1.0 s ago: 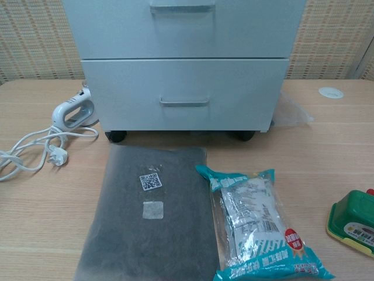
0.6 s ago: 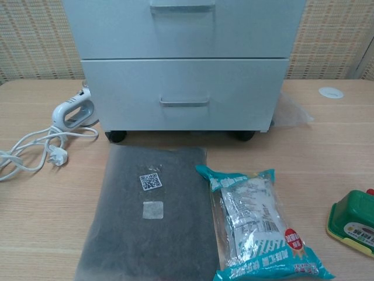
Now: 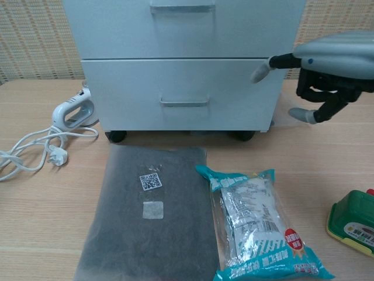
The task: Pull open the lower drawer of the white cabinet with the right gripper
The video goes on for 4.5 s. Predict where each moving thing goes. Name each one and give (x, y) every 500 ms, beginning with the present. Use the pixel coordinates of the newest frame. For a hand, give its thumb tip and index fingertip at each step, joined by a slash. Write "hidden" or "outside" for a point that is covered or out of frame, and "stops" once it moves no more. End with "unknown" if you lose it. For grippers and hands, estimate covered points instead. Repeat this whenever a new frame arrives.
white drawer with handle: (185, 94) (185, 94) (185, 94) (185, 100) (184, 106) (184, 110) (184, 116) (184, 121) stops
right robot hand: (289, 111)/(252, 81) (236, 121)/(206, 97) (226, 126)/(202, 101) (228, 137)/(201, 112) (232, 148)/(201, 121) (235, 157)/(200, 131) (238, 169)/(200, 141) (242, 182)/(200, 152) (252, 176)/(199, 141) outside

